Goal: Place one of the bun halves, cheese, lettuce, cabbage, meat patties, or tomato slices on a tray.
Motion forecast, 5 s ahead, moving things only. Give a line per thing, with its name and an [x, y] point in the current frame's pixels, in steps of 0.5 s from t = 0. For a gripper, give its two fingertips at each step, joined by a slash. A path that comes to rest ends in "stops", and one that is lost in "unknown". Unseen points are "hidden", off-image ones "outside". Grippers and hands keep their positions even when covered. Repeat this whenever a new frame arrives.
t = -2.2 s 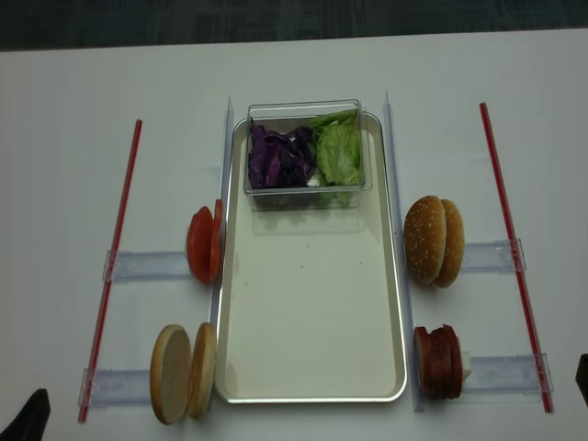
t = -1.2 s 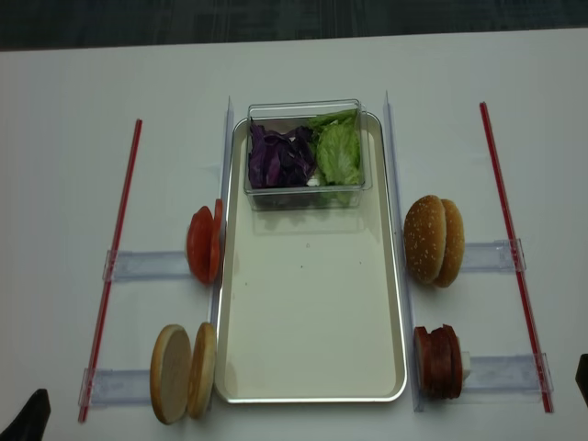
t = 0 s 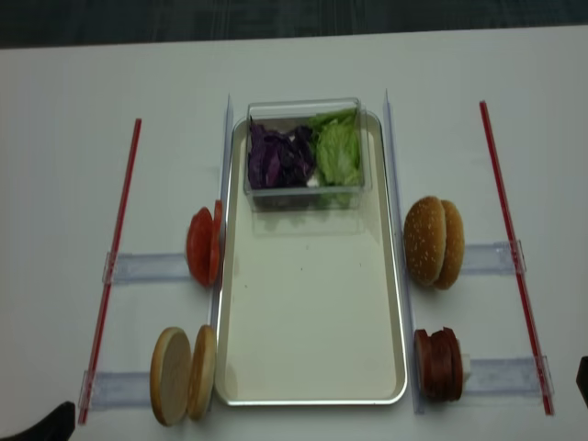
robot's left gripper: outside/[23, 418] outside/[49, 400] [33, 330]/[94, 349] [89, 325]/[130, 337] [149, 346]/[187, 360] [193, 354]/[226, 362] [196, 361]/[222, 365] [204, 354]/[230, 356] [203, 344]/[247, 348] [203, 351]/[245, 355] [201, 355]/[242, 361]

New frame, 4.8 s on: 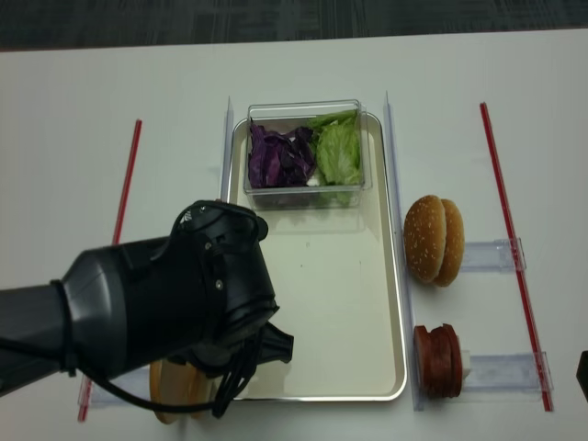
plain bun half: [202, 370] [202, 370] [202, 370] [201, 371] [200, 372] [198, 372] [198, 370] [199, 355] [209, 316] [235, 275] [270, 248]
robot's left gripper: [201, 351]/[243, 356] [200, 357]/[237, 363] [195, 364]/[228, 372] [202, 365]/[223, 370] [204, 366]/[220, 369] [205, 368]/[216, 370] [205, 371]/[216, 374] [203, 347]/[216, 349] [192, 305]/[205, 304] [229, 262]/[240, 260] [277, 233]/[288, 230]

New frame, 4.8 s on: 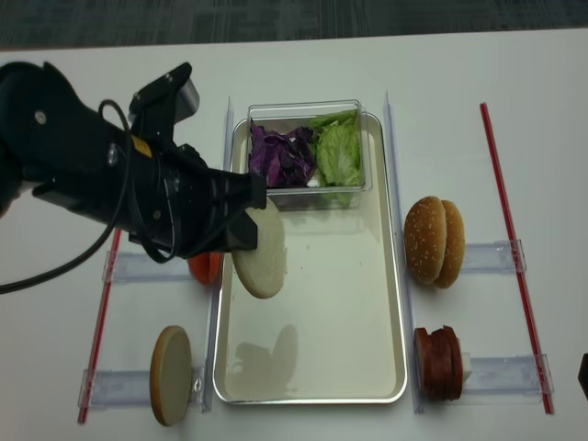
plain bun half: [258, 247] [296, 251] [299, 269] [302, 285] [308, 296] [309, 296] [306, 287] [304, 284] [305, 290] [305, 298] [304, 306]
robot's left gripper: [265, 236]/[275, 234] [314, 239]/[323, 236] [332, 267]/[341, 263] [318, 273]/[325, 269] [330, 283]/[336, 279] [331, 289]/[337, 284] [324, 280]/[330, 275] [321, 277]/[328, 272] [318, 279]/[324, 275] [324, 292]/[330, 288] [322, 298]/[345, 283]

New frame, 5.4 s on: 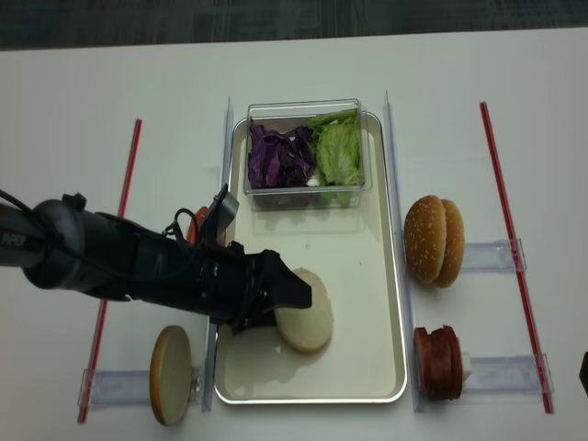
robot's left gripper: [318, 310]/[344, 294] [316, 312]/[343, 296] [315, 317]/[342, 301] [292, 305]/[324, 294] [280, 279]/[315, 273] [238, 272]/[277, 274] [164, 261]/[207, 269] [125, 262]/[167, 272] [62, 246]/[106, 249] [20, 291]/[69, 293] outside/[39, 333]

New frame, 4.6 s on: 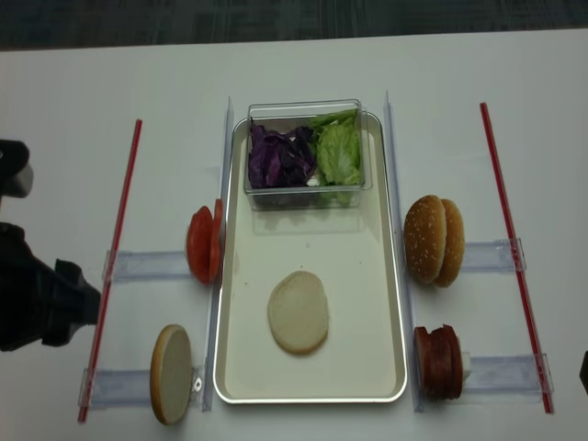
robot's left gripper: [10, 300]/[60, 303] outside/[34, 353] outside/[25, 401] outside/[2, 413] outside outside outside outside outside stops

